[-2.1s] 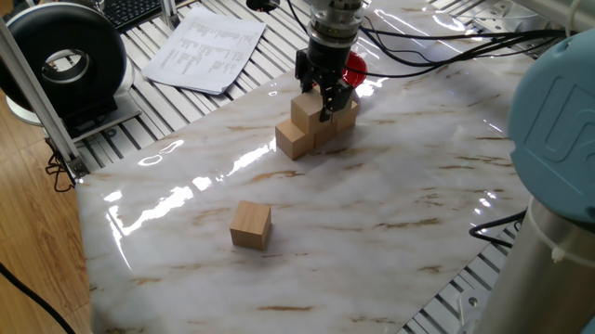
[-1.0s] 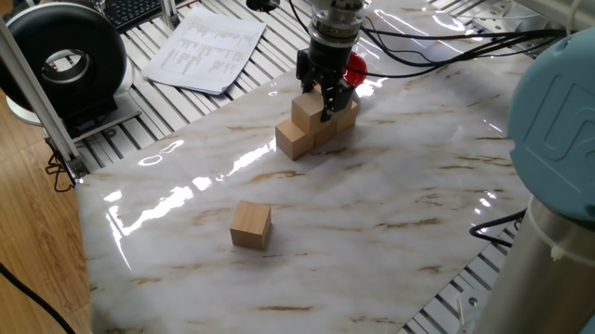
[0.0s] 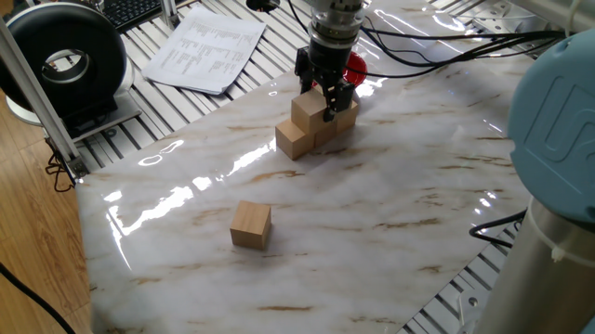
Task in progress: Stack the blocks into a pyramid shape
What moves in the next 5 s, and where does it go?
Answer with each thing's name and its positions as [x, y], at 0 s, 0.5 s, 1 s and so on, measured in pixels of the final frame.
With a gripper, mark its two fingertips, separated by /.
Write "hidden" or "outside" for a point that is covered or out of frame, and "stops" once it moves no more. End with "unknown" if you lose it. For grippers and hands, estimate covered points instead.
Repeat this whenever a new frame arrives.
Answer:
gripper: [326, 121]/[304, 101] [326, 123]/[305, 102] [326, 120]/[306, 98] [325, 101]/[304, 78] [289, 88]/[271, 64] [246, 94]/[235, 69] [223, 91]/[222, 69] [232, 73]/[233, 68] [245, 80]/[245, 79] [249, 82]/[249, 82] [251, 80]/[251, 80]

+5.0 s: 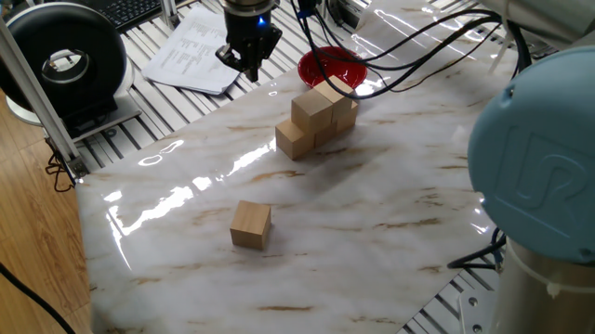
gripper: [251, 80]/[251, 80] [250, 79]/[250, 79] [236, 73]/[237, 73] [238, 68]/[238, 67] [242, 59]/[242, 58] [244, 56]/[244, 55] [247, 50]/[247, 49] [249, 60]/[249, 59] [262, 68]/[263, 68] [269, 92]/[270, 92] [270, 103]/[270, 103]

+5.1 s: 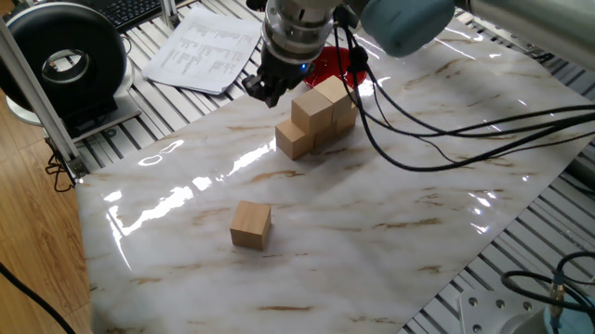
gripper: [269, 105]/[270, 105] [269, 111]/[269, 111] [280, 115]/[280, 115] [289, 117]/[289, 116] [280, 121]/[280, 121] [261, 127]/[261, 127] [255, 137]/[255, 137] [240, 150]/[241, 150] [222, 170]/[223, 169] [218, 175]/[218, 175] [236, 182]/[237, 182]

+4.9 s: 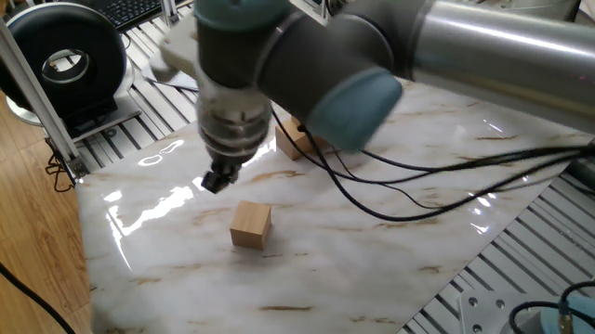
gripper: [231, 180]/[231, 180] [243, 187]/[243, 187] [242, 194]/[242, 193] [239, 200]/[239, 200] [242, 202]/[243, 201] [251, 206]/[251, 205] [255, 216]/[256, 215] [252, 223]/[252, 222] [246, 232]/[256, 211] [260, 232]/[269, 188] [265, 237]/[273, 193]

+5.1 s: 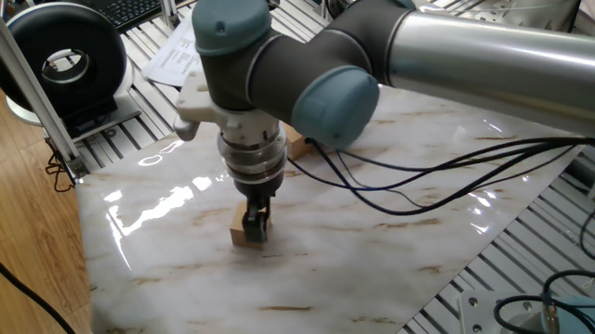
wooden cube: [251, 225] [251, 225] [251, 225] [251, 225] [251, 225] [251, 225] [252, 222] [252, 215] [256, 198] [259, 187] [265, 176]
gripper: [263, 239]/[272, 195] [249, 245]/[263, 202] [246, 239]/[260, 197] [249, 235]/[261, 197] [249, 236]/[260, 198] [245, 237]/[256, 201] [245, 231]/[253, 207] [248, 215]/[249, 215] [252, 199]/[252, 198] [253, 186]/[254, 186] [259, 177]/[259, 176]

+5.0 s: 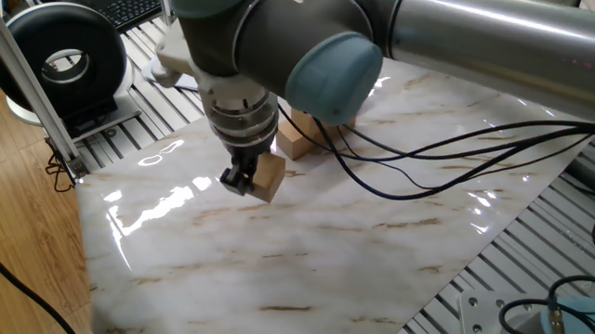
wooden cube: [265, 176] [259, 174] [252, 171] [245, 168] [265, 157] [268, 156] [278, 180] [272, 178] [262, 172] [264, 176] [267, 183]
gripper: [259, 175]/[259, 175] [239, 164]/[239, 163] [234, 165]/[235, 165] [240, 164]/[240, 164] [258, 152]/[258, 152] [258, 154]/[258, 154] [270, 174]/[271, 174] [267, 175]/[267, 175] [253, 164]/[253, 164] [257, 172]/[257, 172] [264, 183]/[264, 183]

